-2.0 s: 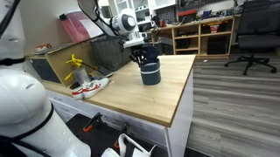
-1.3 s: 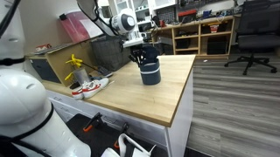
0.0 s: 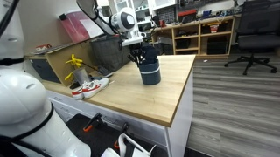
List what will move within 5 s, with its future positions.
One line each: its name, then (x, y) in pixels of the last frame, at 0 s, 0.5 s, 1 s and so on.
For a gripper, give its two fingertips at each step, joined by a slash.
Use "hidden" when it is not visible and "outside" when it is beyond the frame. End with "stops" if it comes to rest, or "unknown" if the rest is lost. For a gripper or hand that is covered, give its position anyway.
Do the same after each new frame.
gripper: (141, 67)/(139, 67) (143, 67)/(141, 67) (141, 65)/(139, 65) (141, 66)/(139, 67) (141, 67)/(140, 67) (141, 67)/(140, 67) (141, 67)/(139, 67) (141, 67)/(139, 67) (141, 68)/(140, 68) (144, 67)/(137, 69) (148, 60)/(137, 64)

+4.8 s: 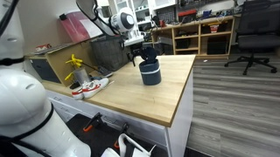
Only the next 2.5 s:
gripper: (146, 63)/(136, 66) (150, 55)/(138, 61) (146, 51)/(134, 56) (133, 40)/(120, 43) (129, 32)/(118, 36) (126, 29)/(116, 32)

